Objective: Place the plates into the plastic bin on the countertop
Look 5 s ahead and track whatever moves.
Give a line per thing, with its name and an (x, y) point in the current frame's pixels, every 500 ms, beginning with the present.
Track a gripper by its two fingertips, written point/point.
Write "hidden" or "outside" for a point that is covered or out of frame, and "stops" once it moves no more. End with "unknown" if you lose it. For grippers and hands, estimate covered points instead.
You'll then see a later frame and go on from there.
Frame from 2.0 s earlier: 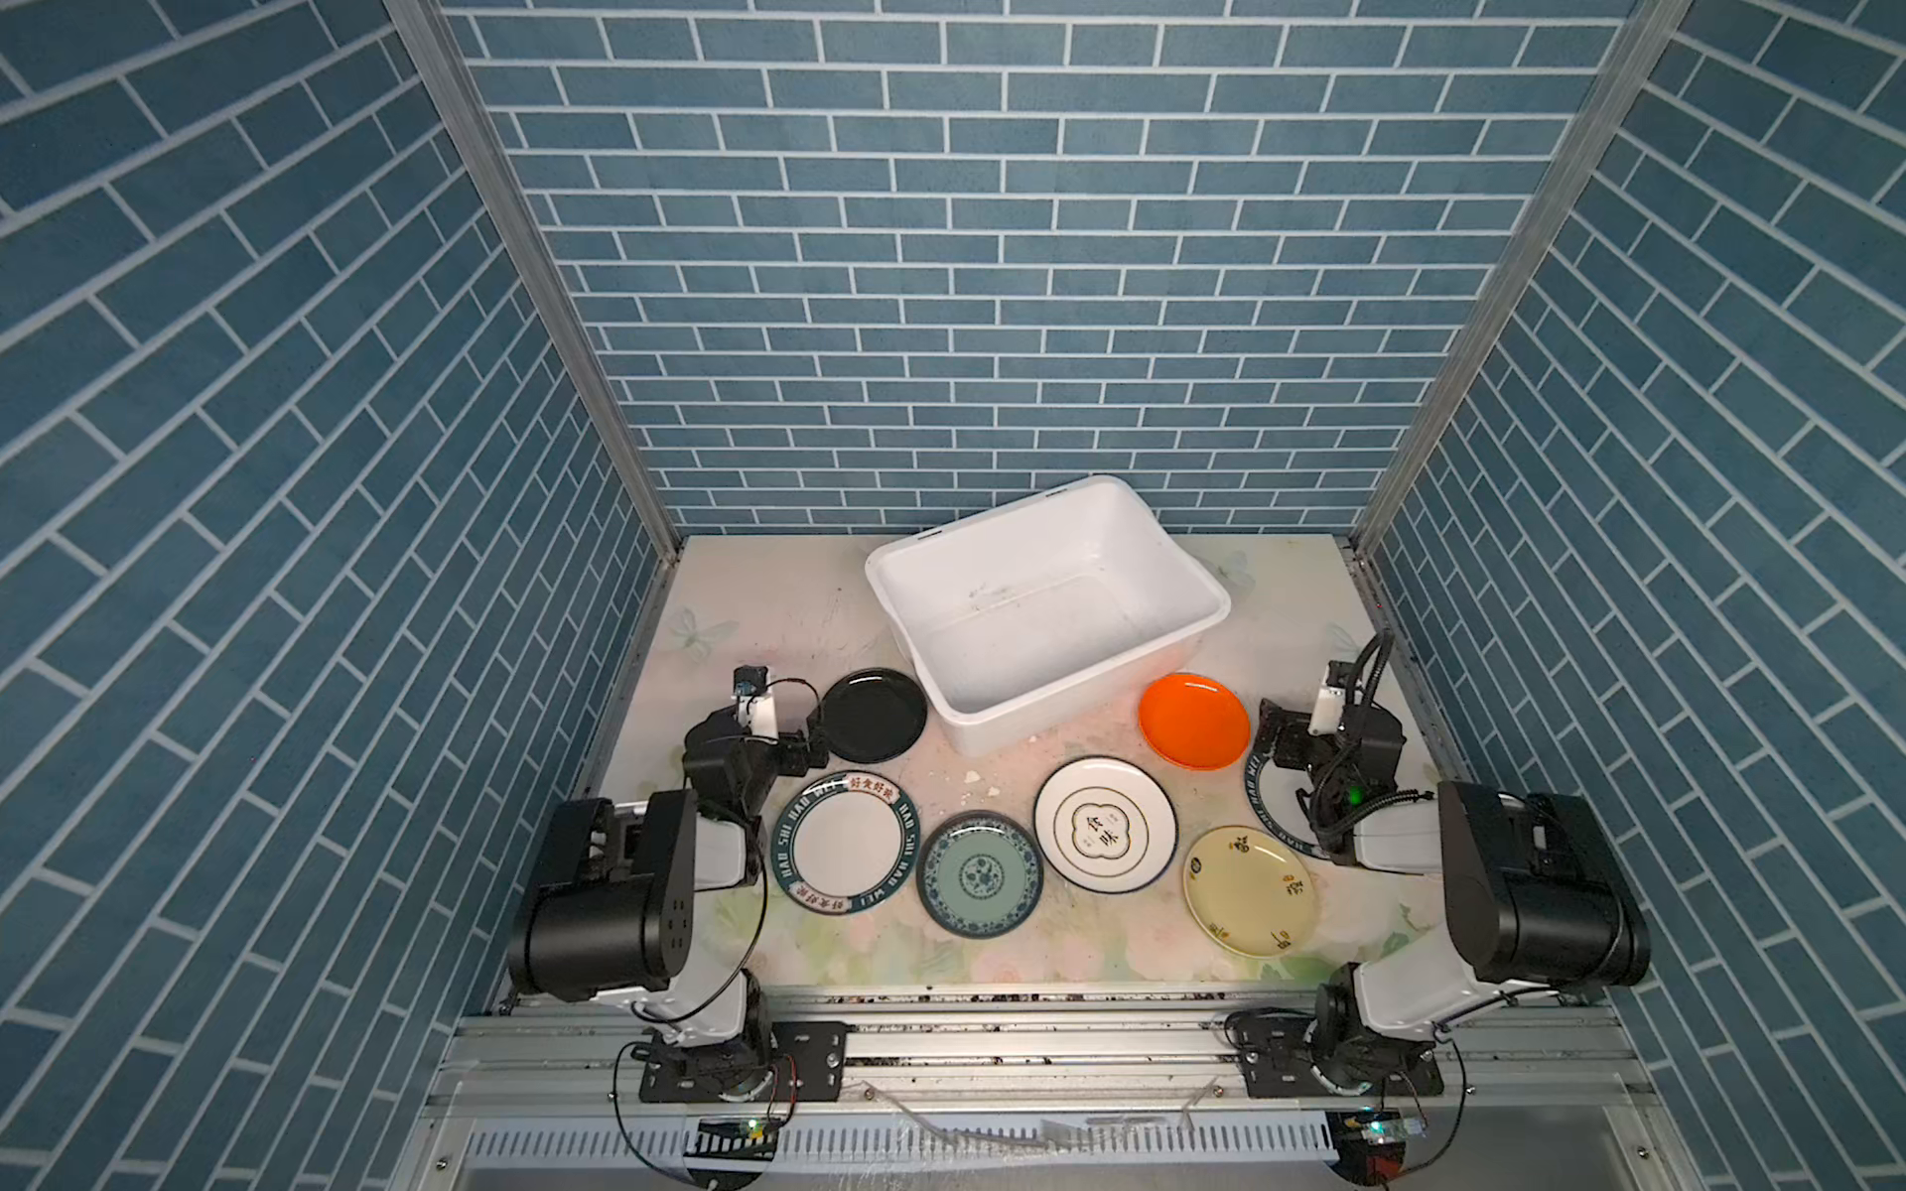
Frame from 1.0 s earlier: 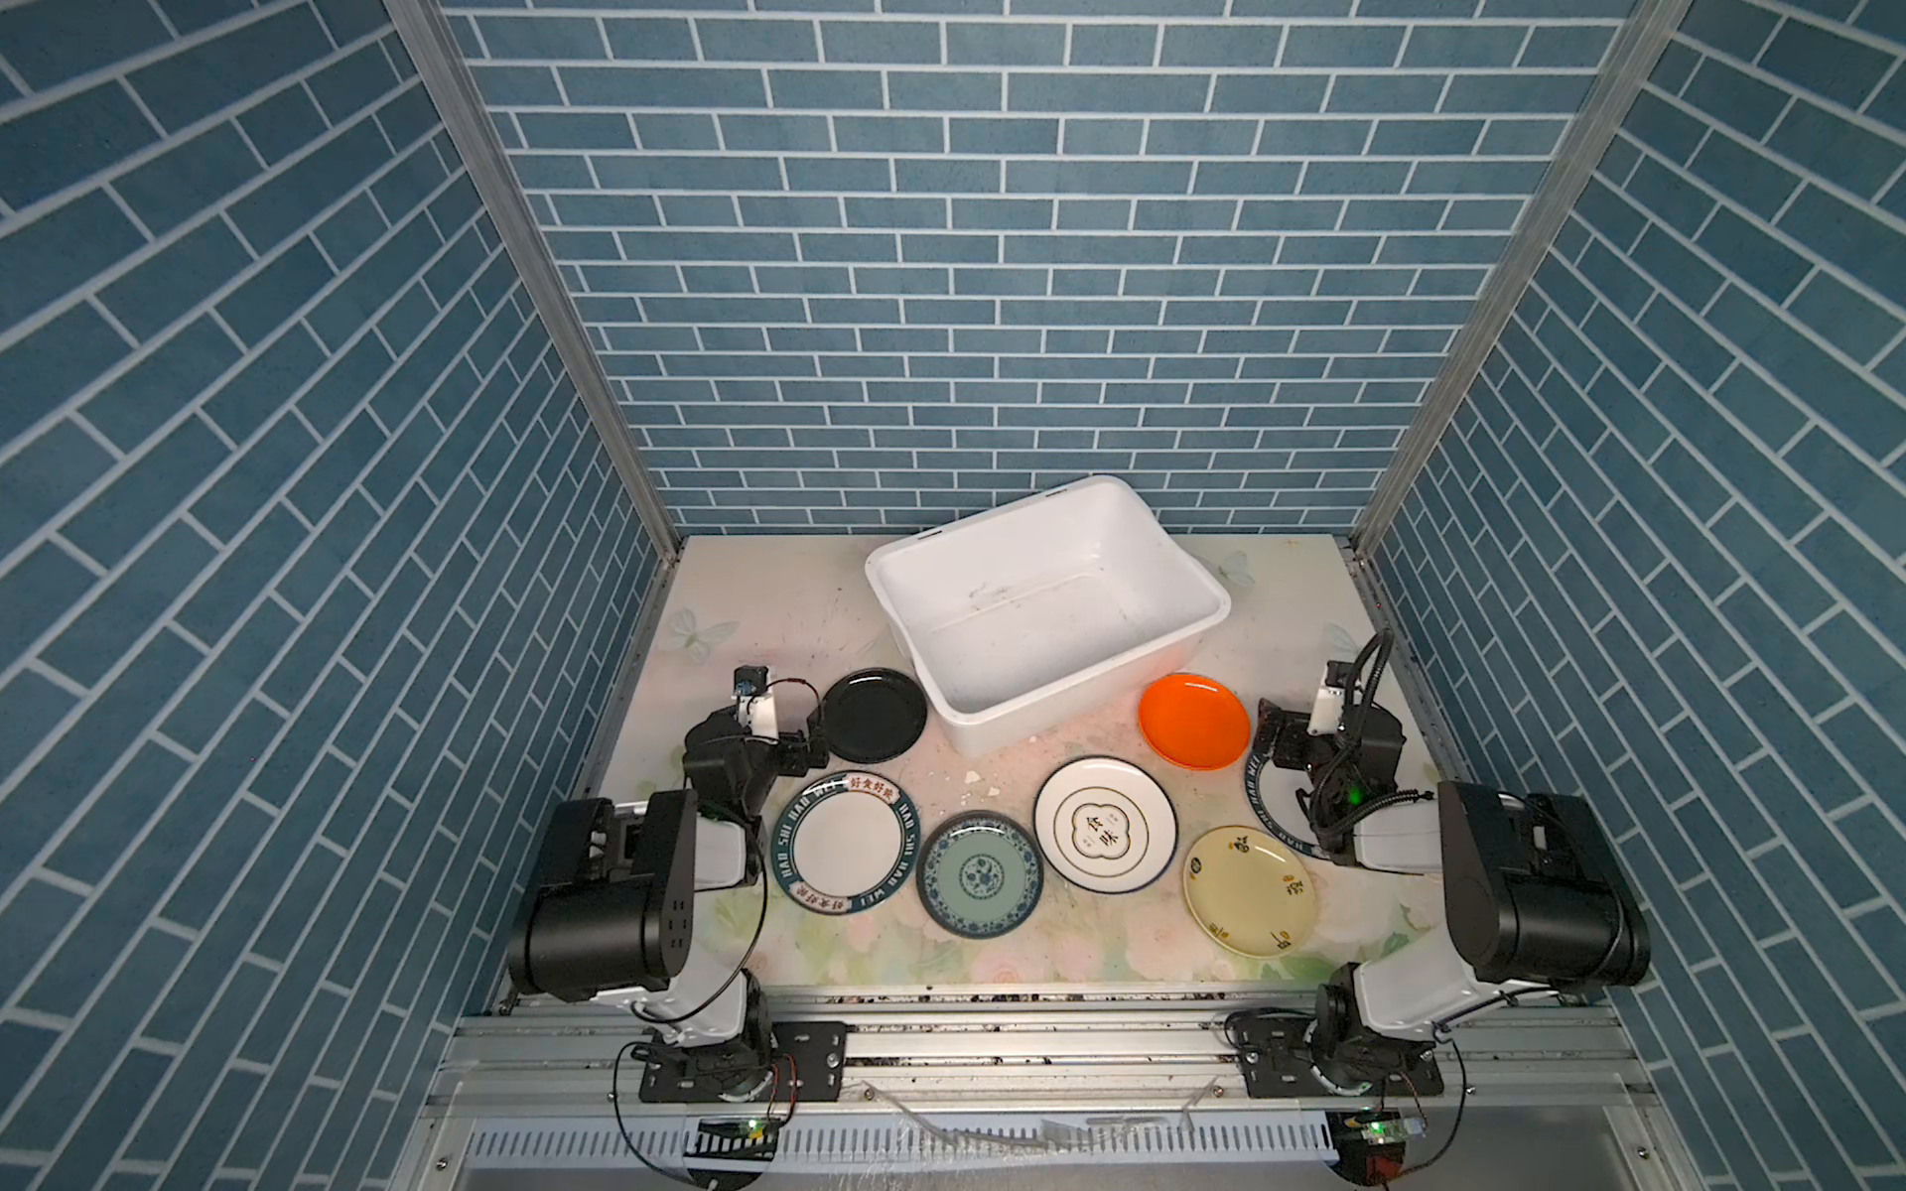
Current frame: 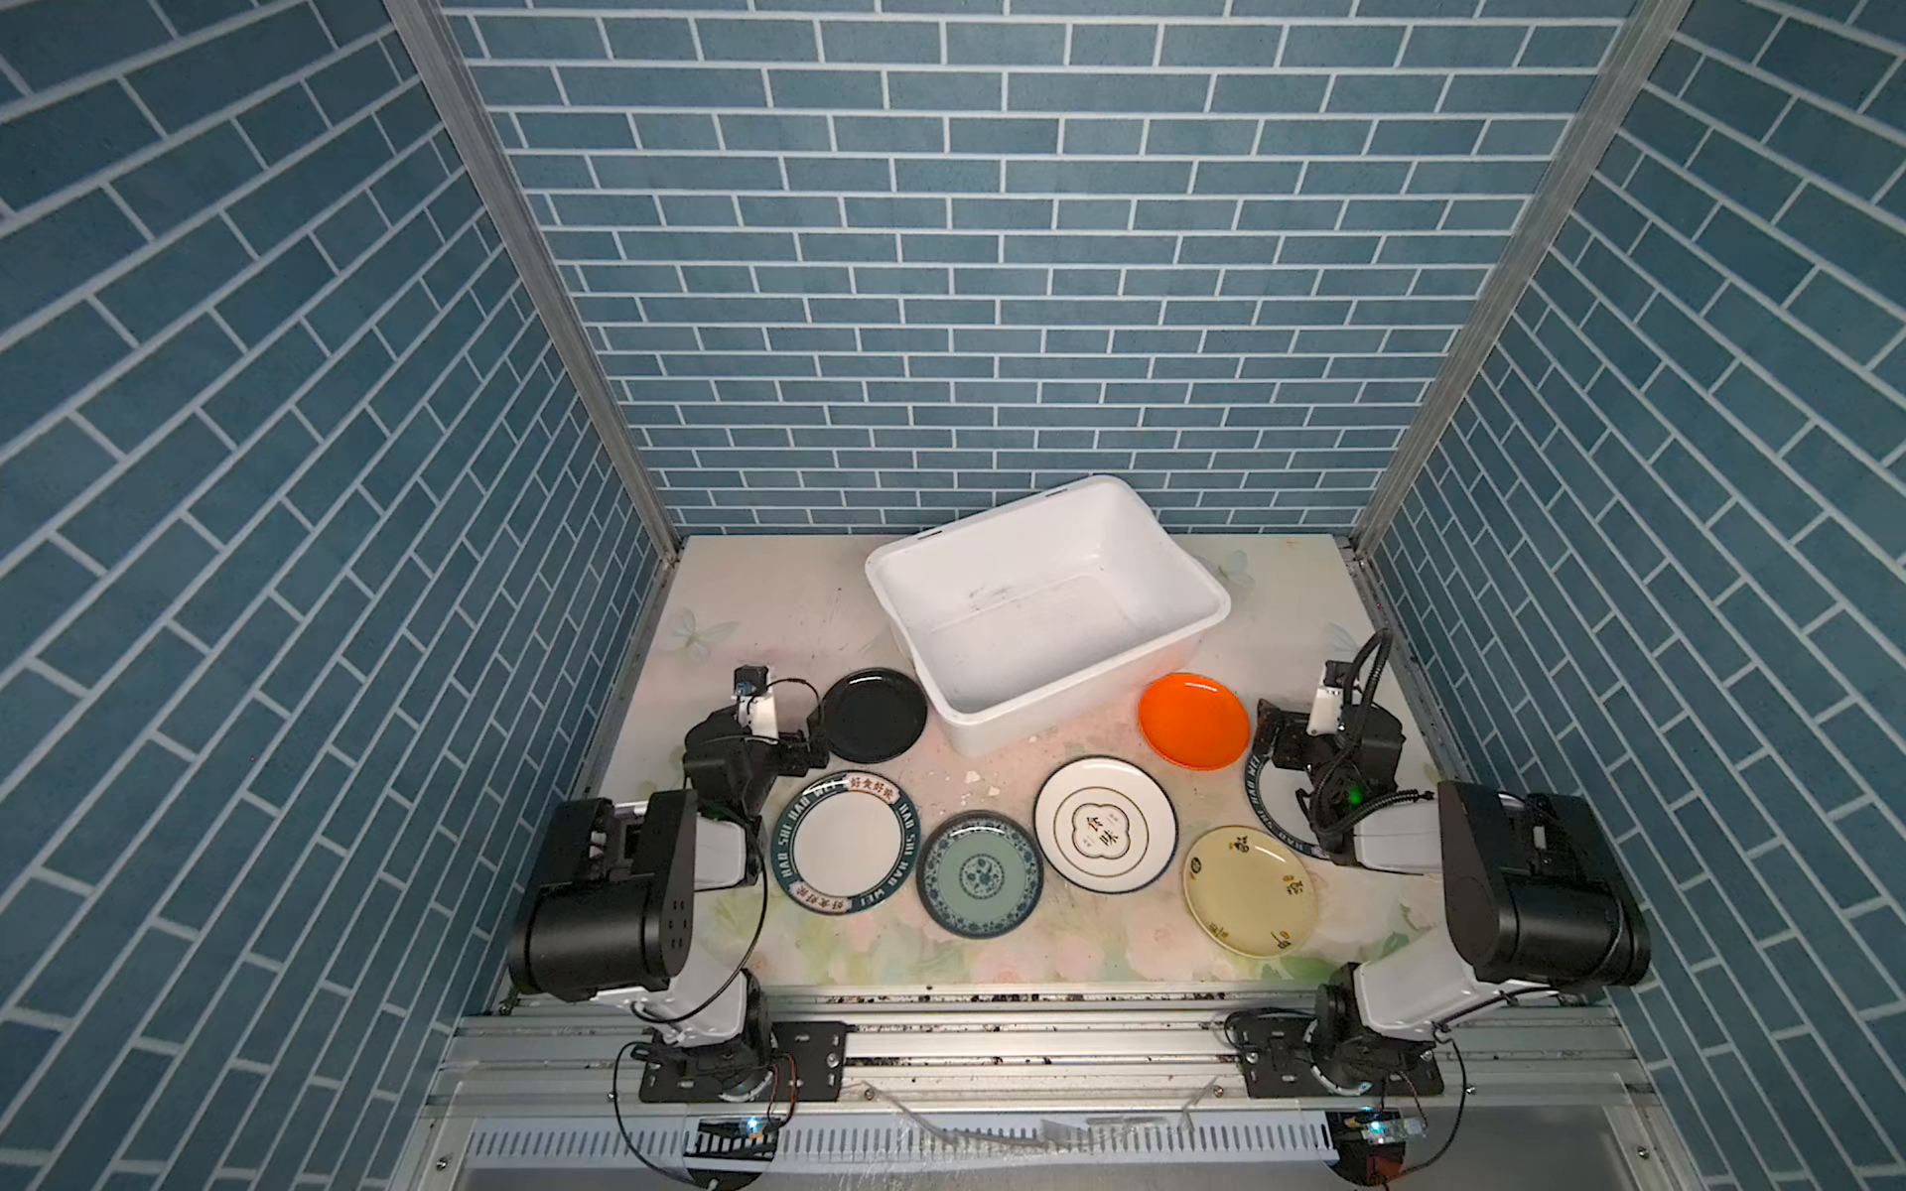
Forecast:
robot's left gripper: (754, 702)/(824, 706) (758, 701)/(828, 707) (769, 697)/(839, 708) (750, 653)/(825, 669) (761, 659)/(833, 694) (790, 682)/(852, 714) (795, 683)/(857, 716) (799, 674)/(859, 709) (816, 672)/(871, 705) stops
robot's right gripper: (1261, 704)/(1330, 712) (1261, 704)/(1330, 712) (1297, 676)/(1373, 691) (1323, 681)/(1386, 723) (1328, 779)/(1384, 835) (1361, 829)/(1401, 898) (1345, 829)/(1373, 891) (1340, 809)/(1359, 862) (1335, 806)/(1348, 849) stops

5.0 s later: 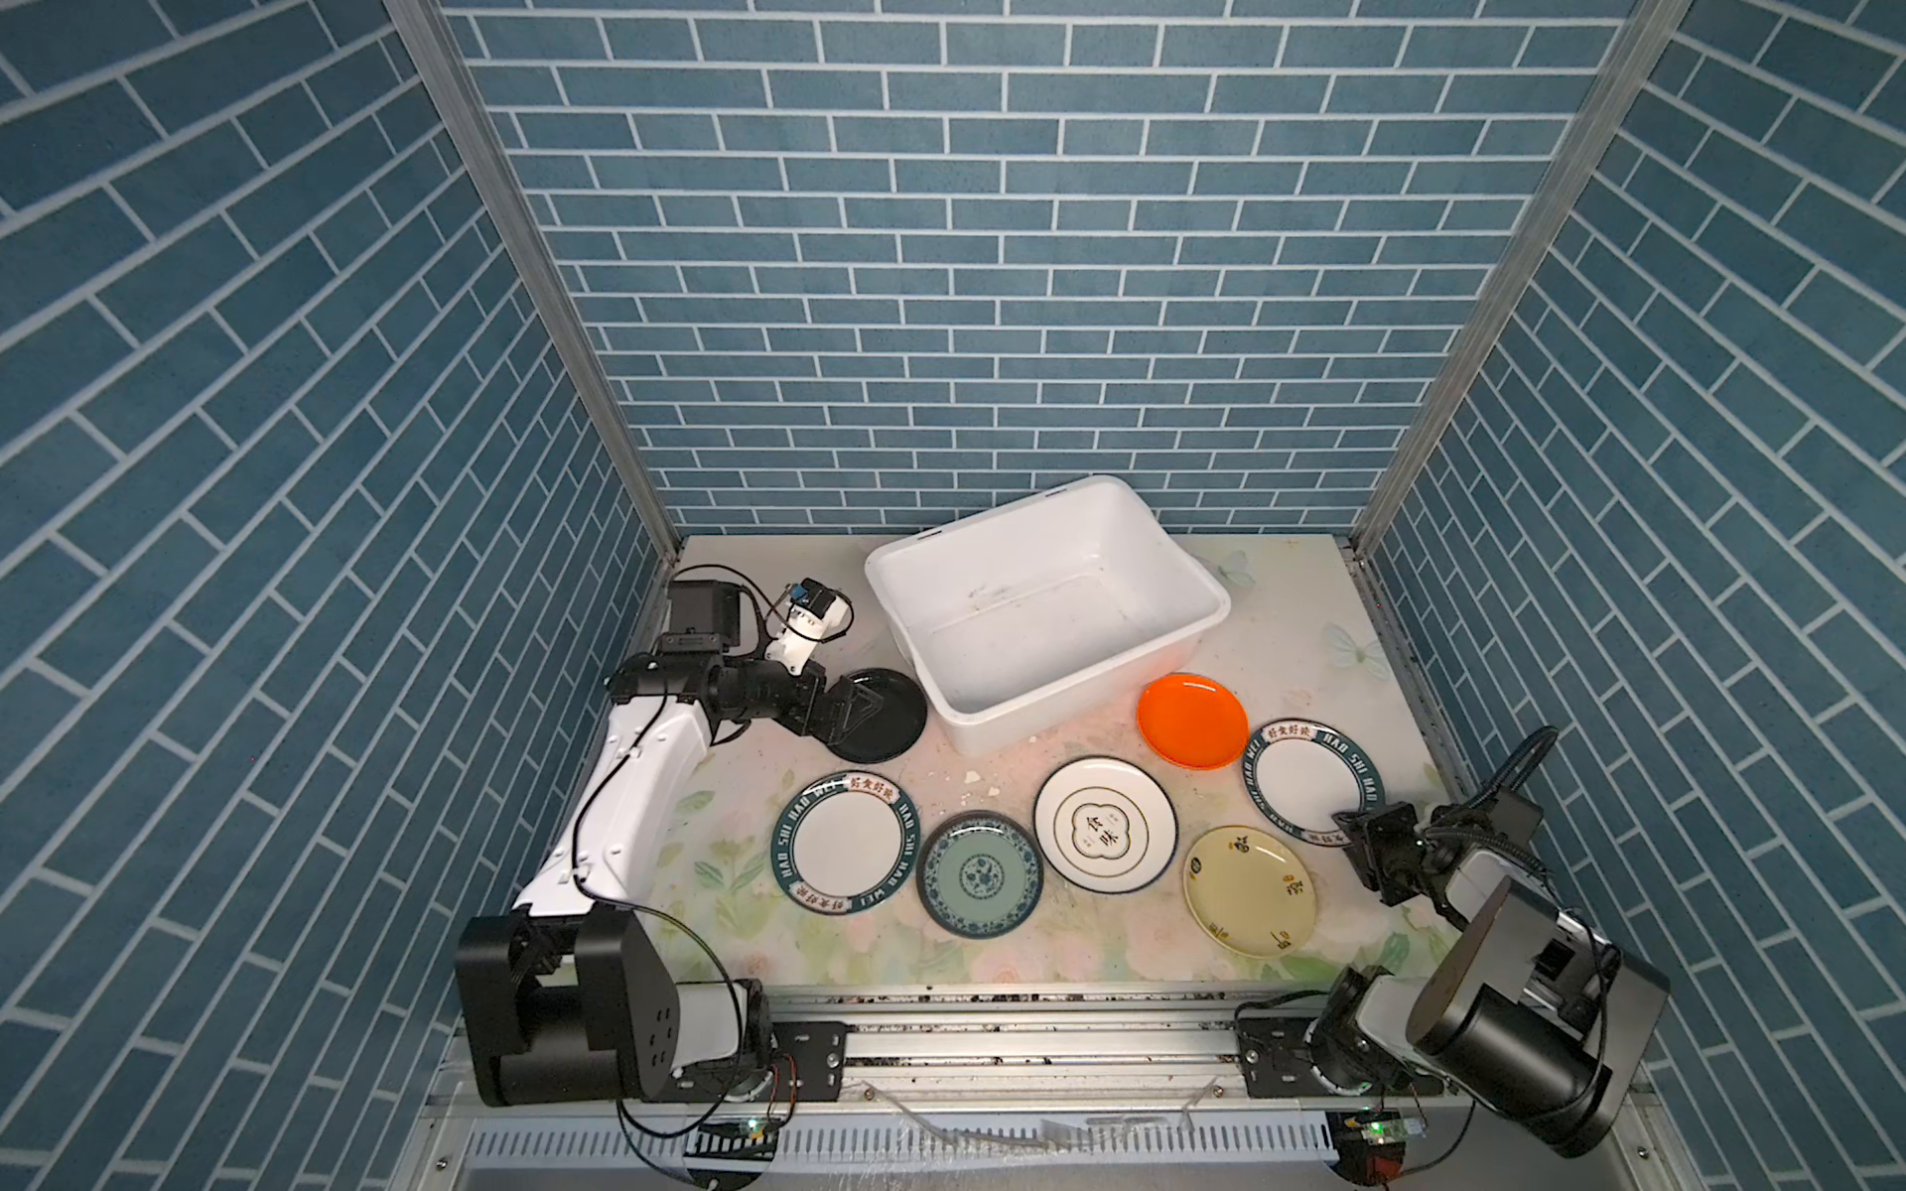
white plate with green lettered rim: (1313, 783) (1313, 780) (1313, 777) (1313, 775) (1331, 765) (1350, 728) (1350, 672) (1285, 607) (1155, 563) (1055, 572) (996, 599)
robot's left gripper: (825, 673)/(879, 703) (827, 669)/(881, 697) (830, 668)/(884, 696) (831, 661)/(886, 690) (828, 654)/(884, 685) (825, 646)/(882, 678) (819, 634)/(878, 668) (809, 598)/(873, 637) (797, 565)/(865, 598) (773, 535)/(848, 569) (770, 525)/(846, 558)
robot's right gripper: (1335, 819)/(1341, 843) (1333, 835)/(1336, 847) (1337, 837)/(1338, 842) (1342, 827)/(1343, 830) (1361, 818)/(1362, 821) (1385, 786)/(1386, 788) (1400, 737)/(1401, 740) (1335, 658)/(1336, 660) (1210, 590)/(1211, 591) (1100, 576)/(1102, 577) (1047, 606)/(1049, 607)

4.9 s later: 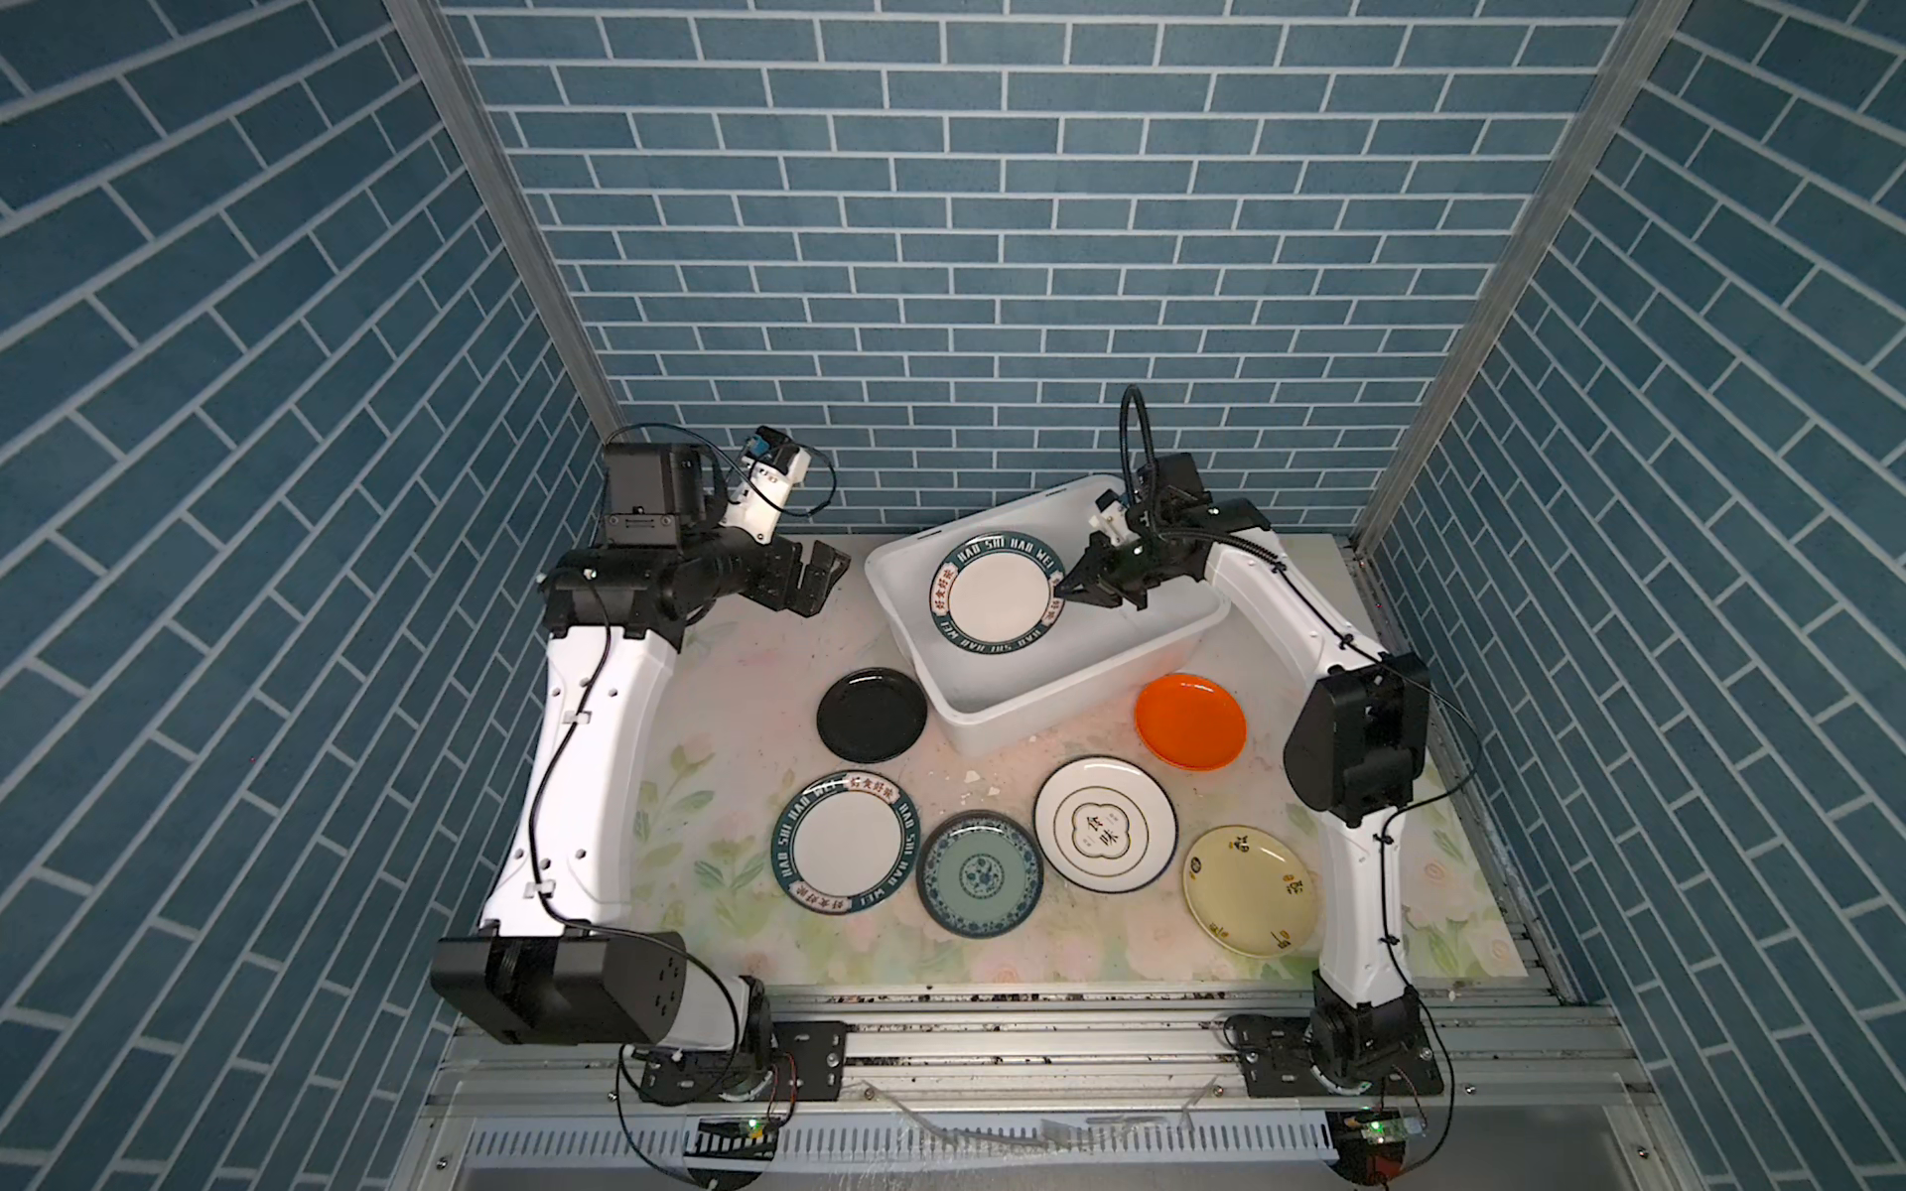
white plate with green lettered rim: (998, 593) (988, 626) (983, 649) stops
robot's left gripper: (770, 528)/(846, 562) (771, 526)/(848, 557) (774, 523)/(850, 551) (778, 528)/(853, 554) (781, 534)/(855, 559) (782, 539)/(856, 563) (781, 540)/(855, 564) (785, 544)/(858, 569) (794, 547)/(865, 574) (814, 553)/(882, 584) (823, 559)/(890, 591)
robot's right gripper: (1055, 593)/(1056, 594) (1035, 636)/(1037, 636) (1034, 648)/(1035, 648) (1032, 656)/(1033, 657) (1030, 658)/(1033, 659) (1027, 663)/(1038, 668) (1037, 647)/(1055, 654) (1086, 547)/(1107, 552) (1167, 681)/(1193, 691) (1191, 772)/(1213, 785) (1164, 784)/(1182, 795)

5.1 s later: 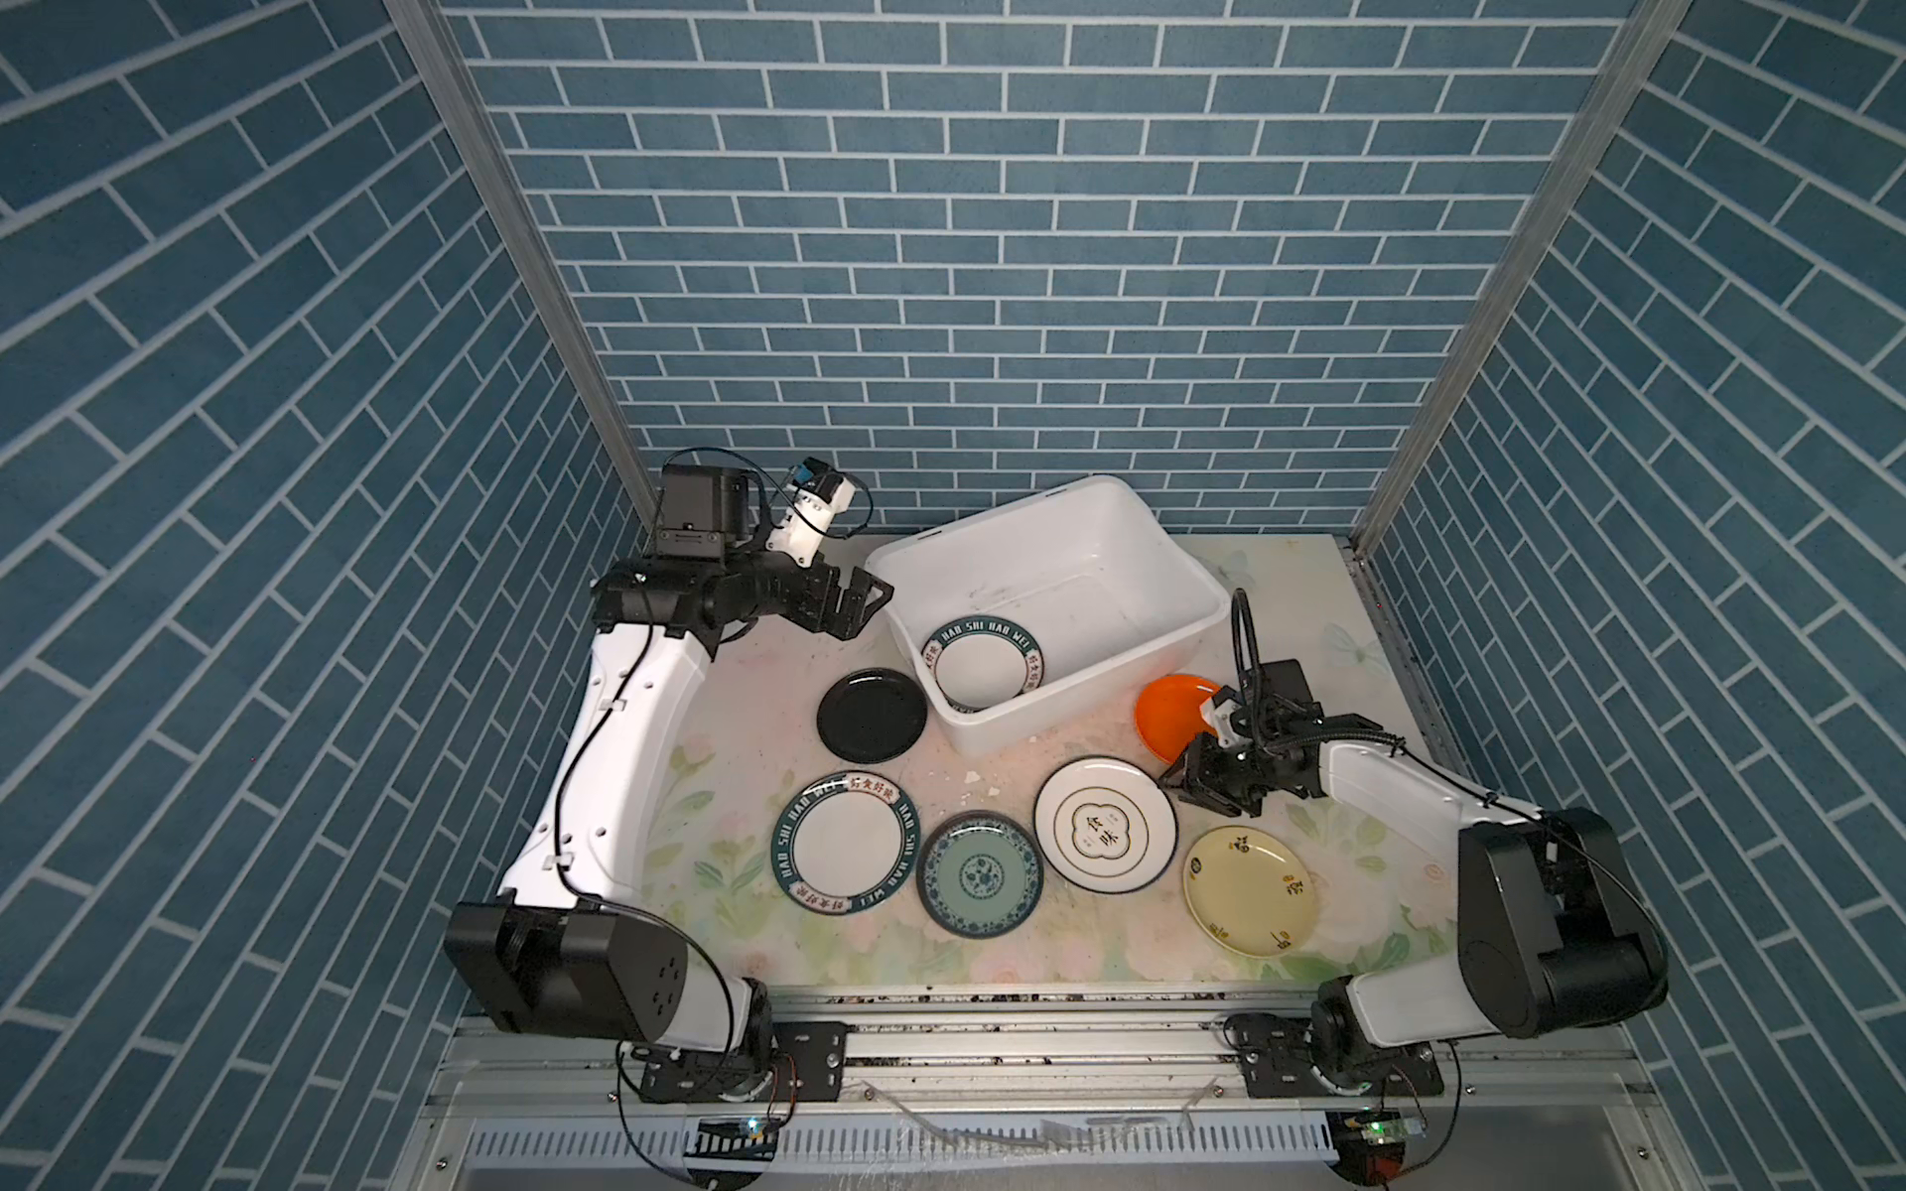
white plate with thin dark rim and centre motif: (1105, 822) (1105, 822) (1105, 822) (1104, 821) (1095, 807) (1093, 802) (1099, 798) (1105, 804) (1111, 801) (1111, 819) (1084, 779)
robot's right gripper: (1161, 783)/(1180, 794) (1155, 790)/(1172, 798) (1155, 795)/(1170, 802) (1156, 804)/(1166, 809) (1154, 803)/(1158, 805) (1155, 797)/(1158, 798) (1161, 789)/(1163, 790) (1167, 793)/(1169, 793) (1174, 784)/(1176, 785) (1174, 793)/(1176, 794) (1155, 760)/(1157, 761)

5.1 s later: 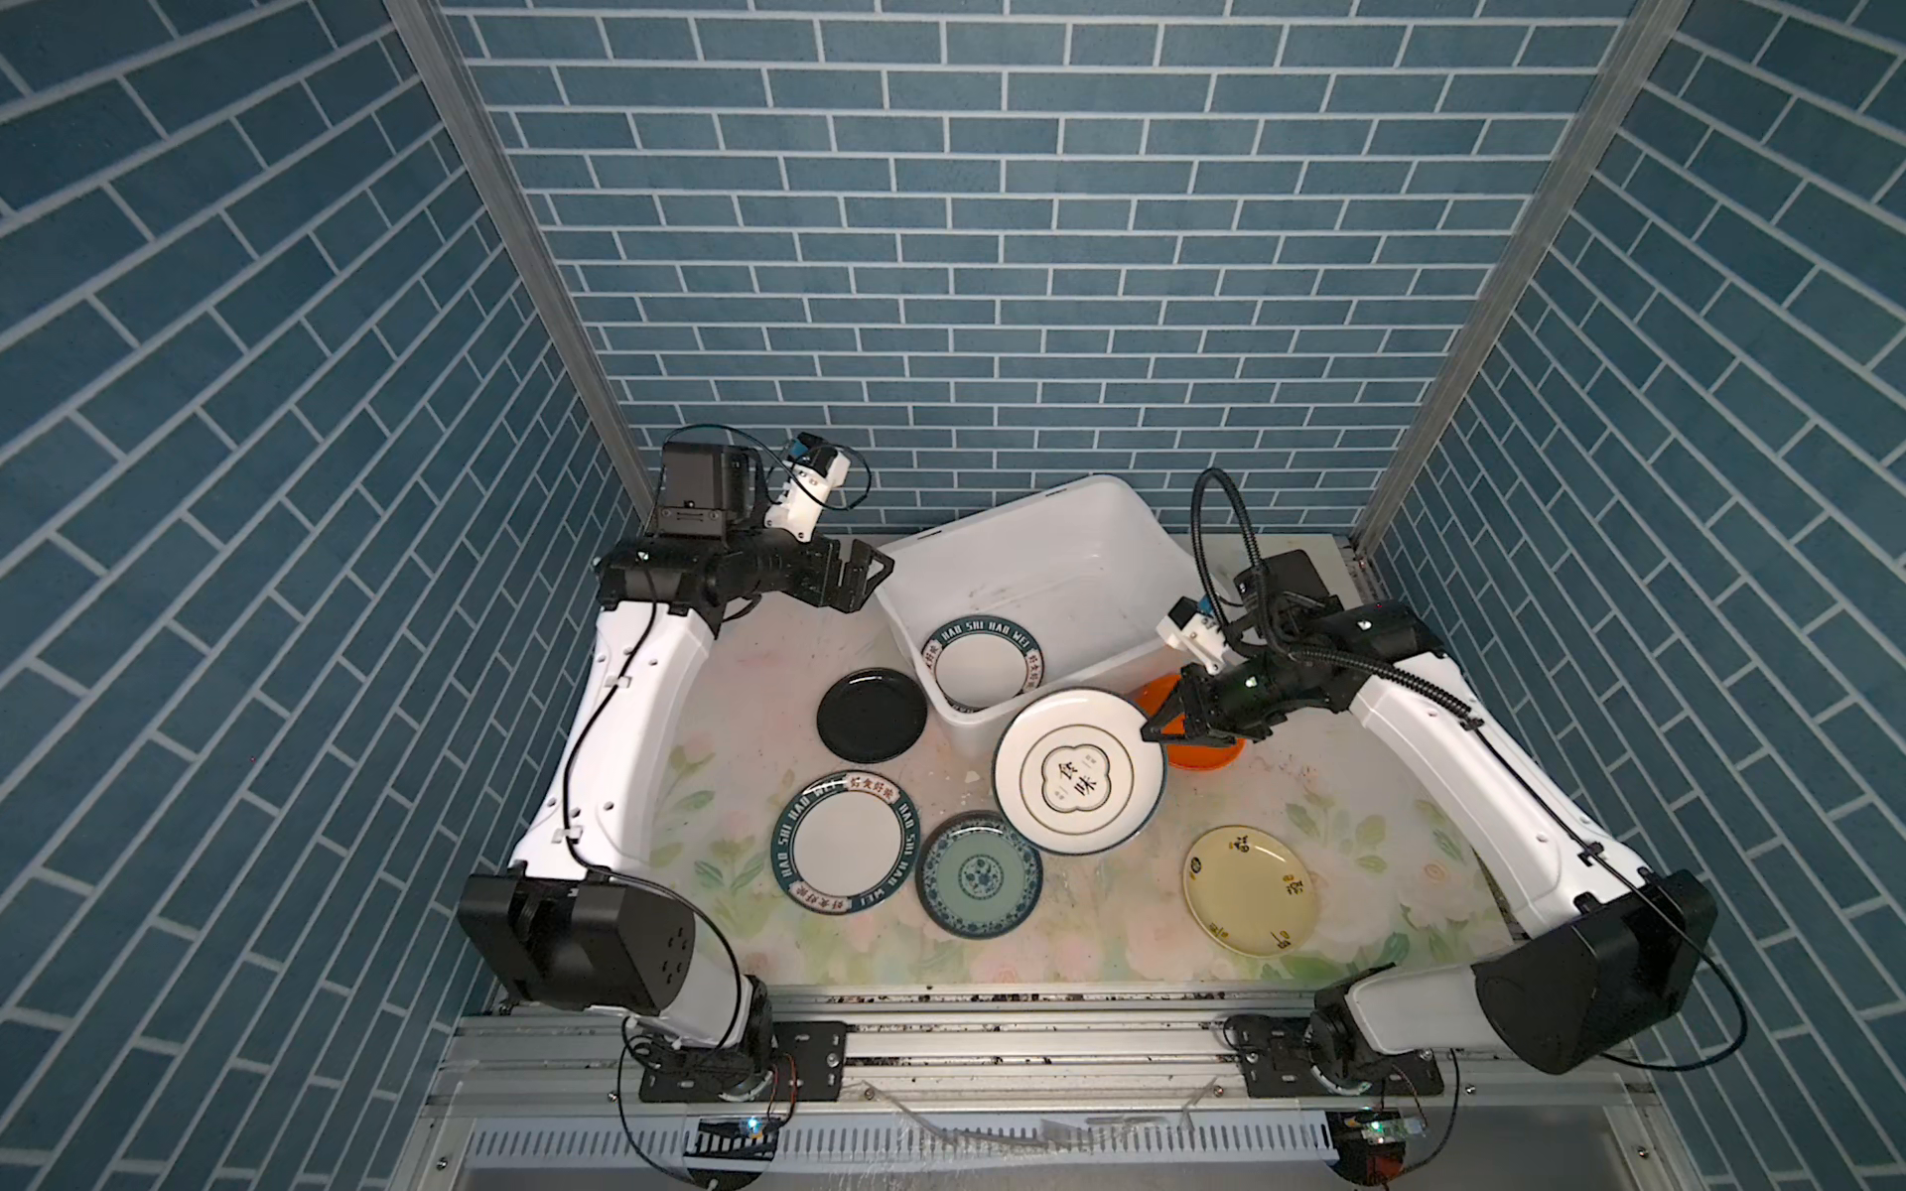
white plate with thin dark rim and centre motif: (1078, 771) (1052, 646) (1041, 592) (1017, 622) (998, 646) (1001, 656) (1000, 659) (996, 661) stops
robot's right gripper: (1147, 735)/(1149, 736) (1091, 594)/(1092, 595) (1096, 570)/(1098, 570) (1069, 594)/(1071, 594) (1047, 618)/(1049, 618) (1047, 630)/(1049, 631) (1045, 637)/(1047, 637) (1043, 640)/(1049, 641) (1042, 642)/(1051, 644) (1043, 638)/(1052, 640) (1048, 629)/(1063, 631)

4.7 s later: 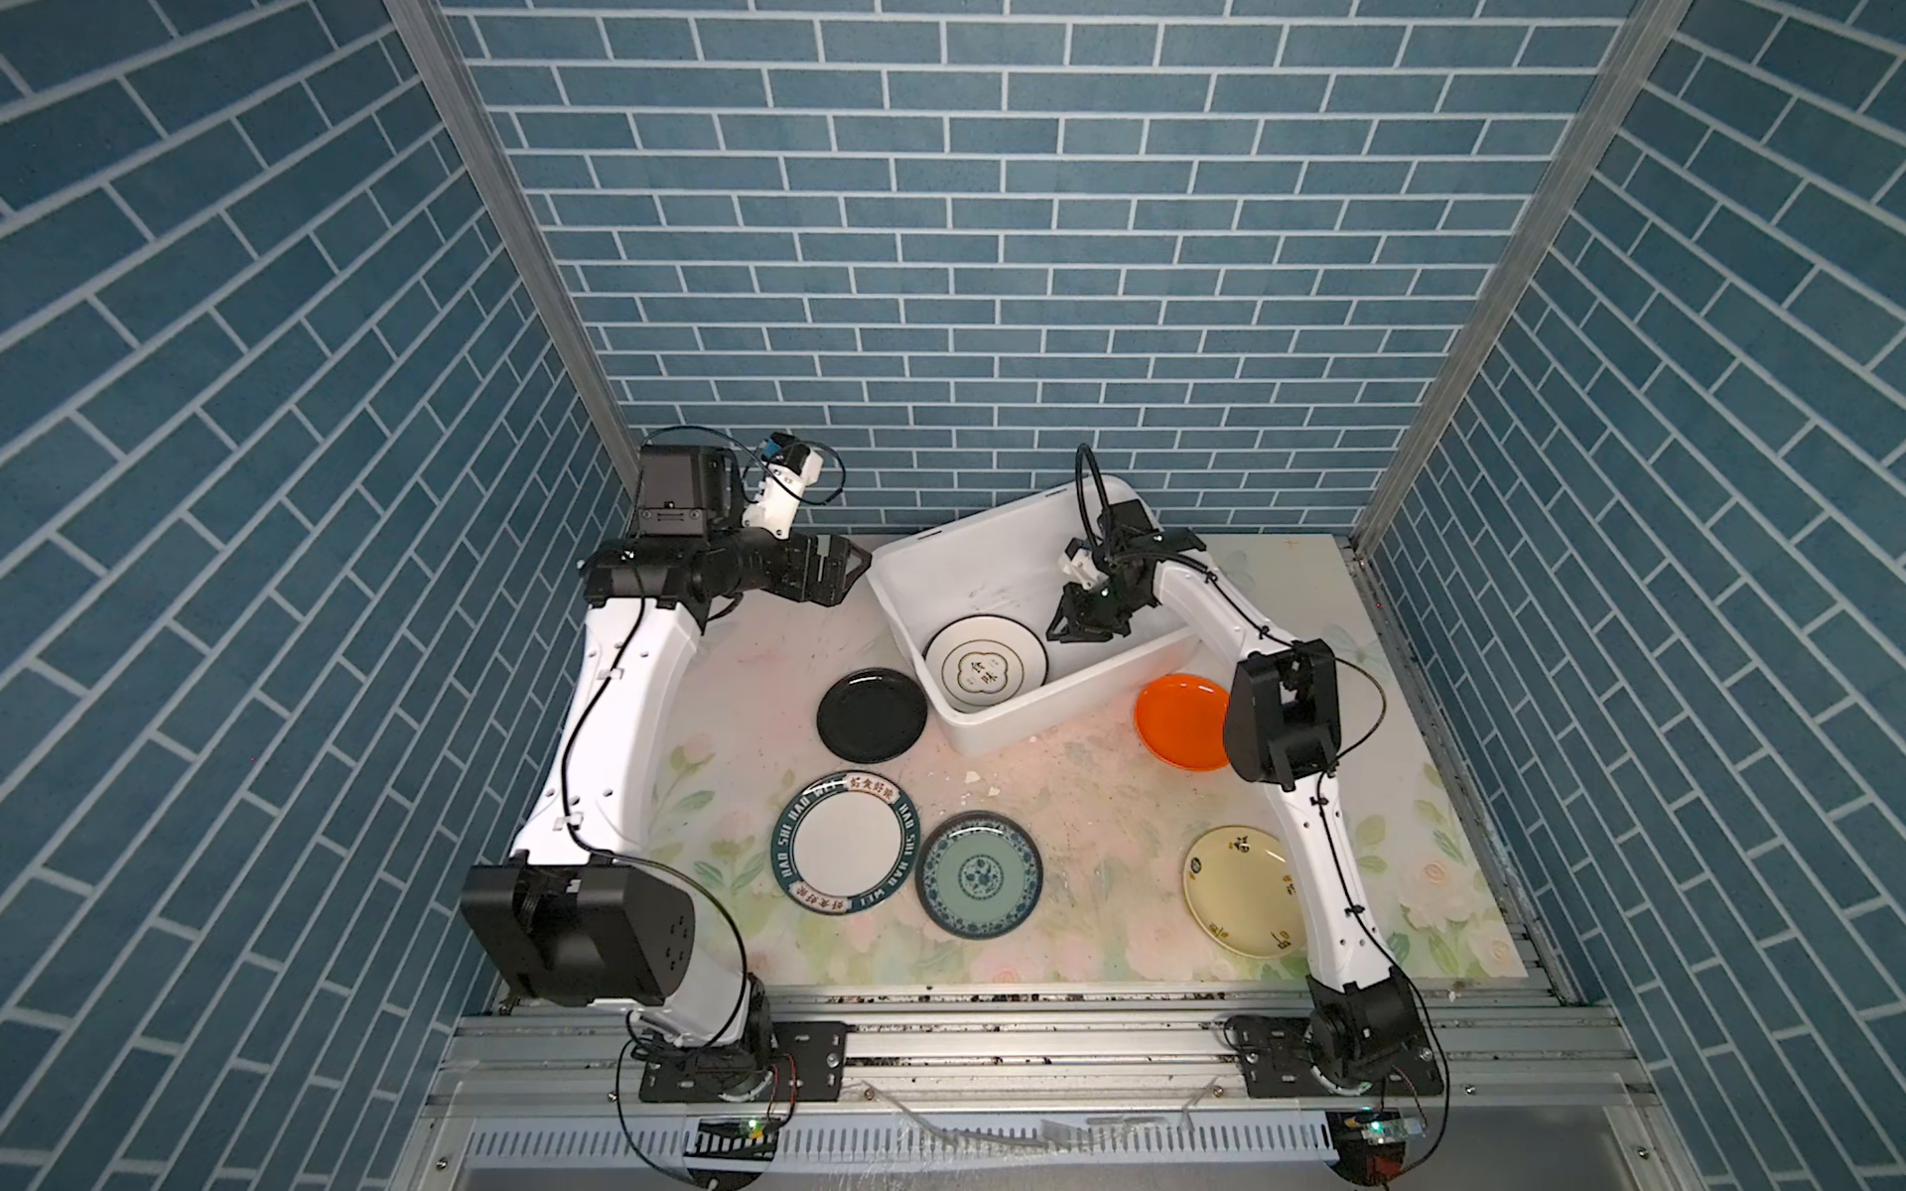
robot's left gripper: (798, 538)/(867, 559) (798, 540)/(867, 559) (795, 541)/(864, 560) (789, 554)/(858, 572) (762, 590)/(832, 605) (744, 675)/(808, 685) (771, 754)/(810, 759) (776, 795)/(808, 798) (769, 814)/(799, 814) (774, 816)/(799, 813) (785, 812)/(804, 810)
robot's right gripper: (1046, 637)/(1057, 638) (1045, 626)/(1060, 629) (1034, 622)/(1048, 627) (1026, 635)/(1039, 640) (1038, 631)/(1053, 636) (1069, 543)/(1083, 549) stops

